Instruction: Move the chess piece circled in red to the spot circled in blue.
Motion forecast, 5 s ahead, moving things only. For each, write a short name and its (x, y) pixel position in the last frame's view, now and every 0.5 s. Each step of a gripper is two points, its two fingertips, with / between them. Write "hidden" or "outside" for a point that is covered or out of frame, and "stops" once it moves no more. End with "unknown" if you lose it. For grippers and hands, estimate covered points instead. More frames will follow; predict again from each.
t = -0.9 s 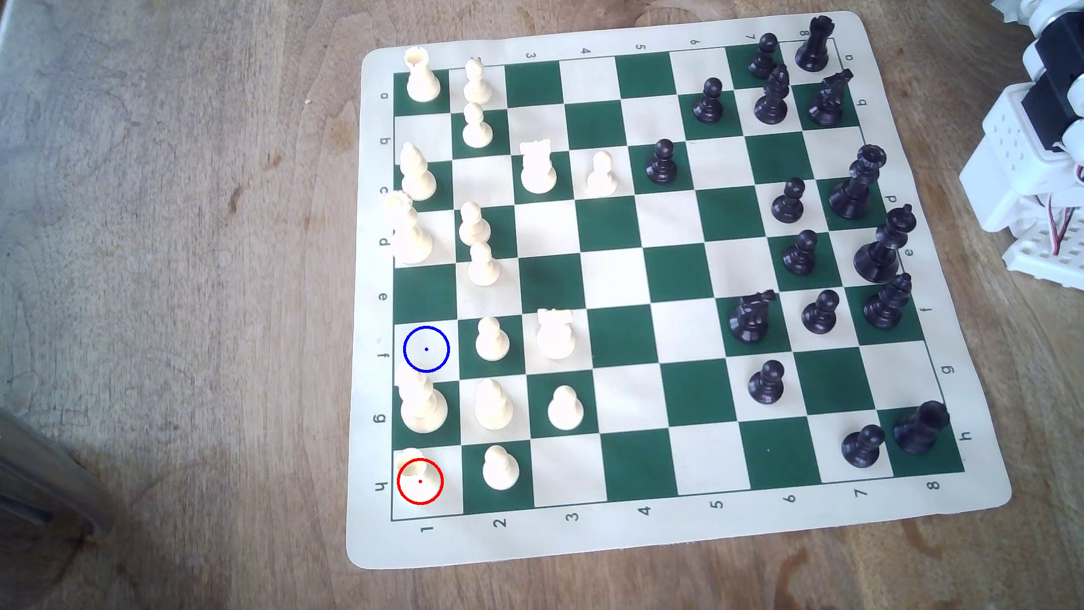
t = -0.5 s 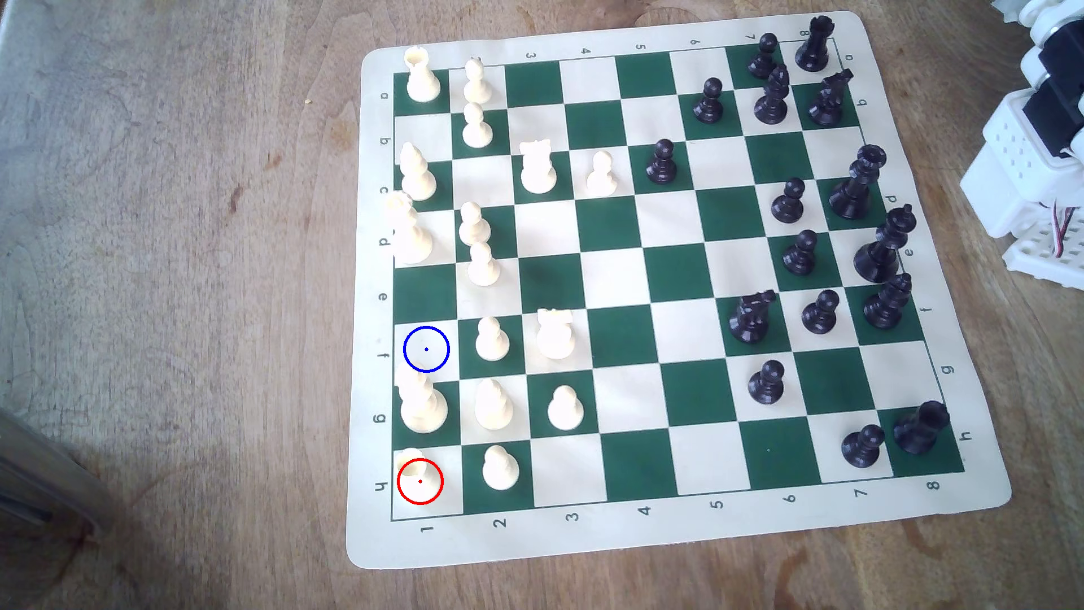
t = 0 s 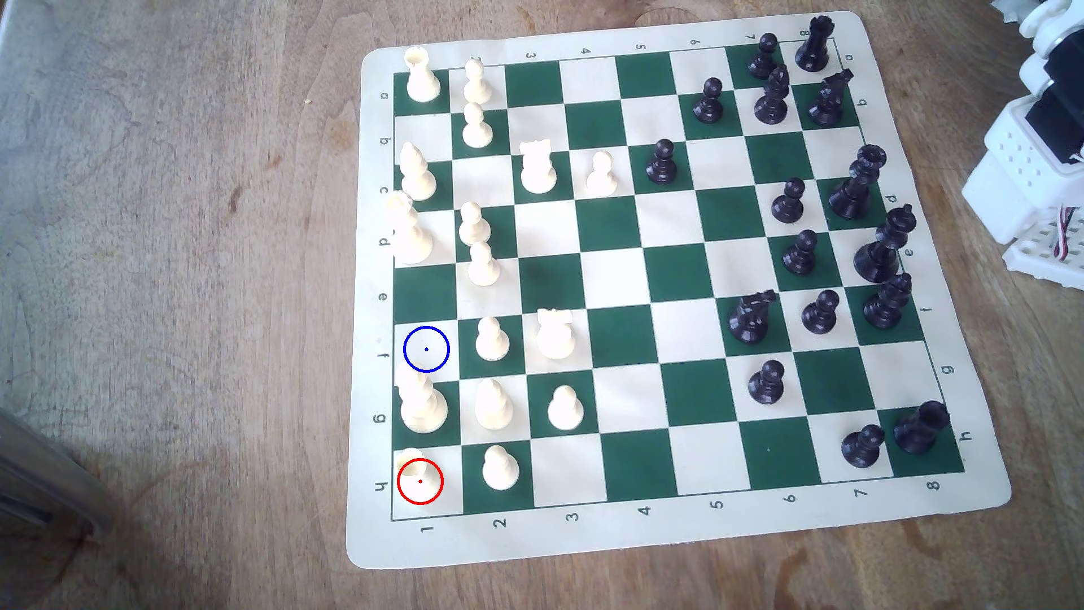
gripper: outside outside (760, 36)/(760, 36) (623, 331)/(660, 388) (524, 416)/(539, 445) (471, 430)/(486, 466) (424, 438)/(435, 473) (402, 442)/(413, 482) (393, 453)/(404, 500) (389, 456)/(398, 495) (399, 456)/(403, 472)

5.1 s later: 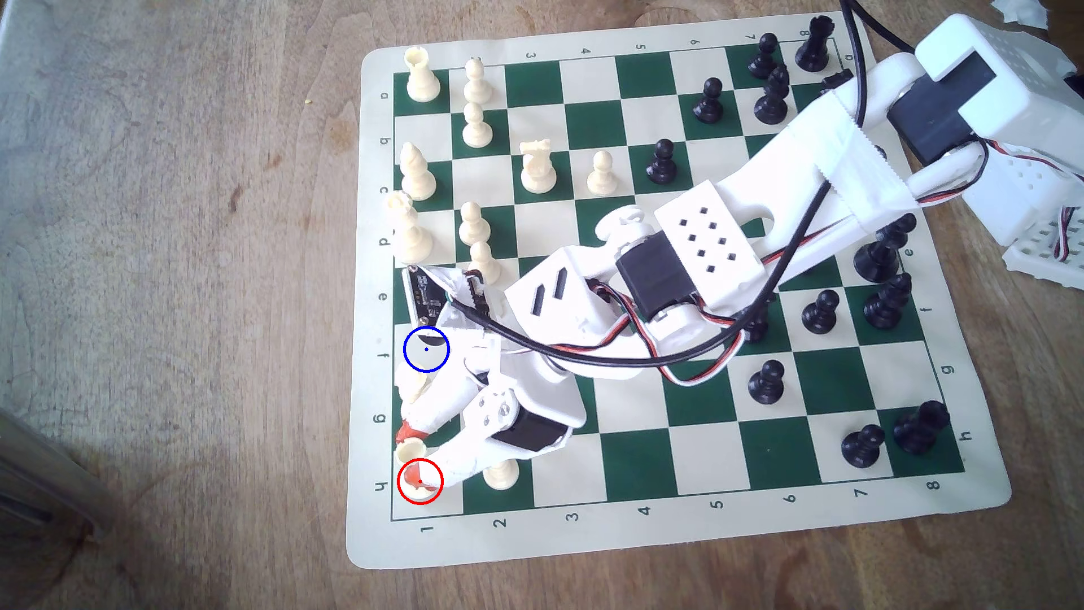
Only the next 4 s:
white rook: (417, 468) (402, 468) (382, 423) (382, 315) (402, 293) (420, 320) (421, 326) (424, 343) (423, 345)
gripper: (398, 456)/(403, 472) (373, 431)/(376, 447) (366, 461)/(372, 479) (358, 288)/(361, 305) (388, 273)/(390, 288) (397, 303)/(400, 319) (391, 310)/(393, 325) (418, 341)/(421, 356) (412, 347)/(414, 362)

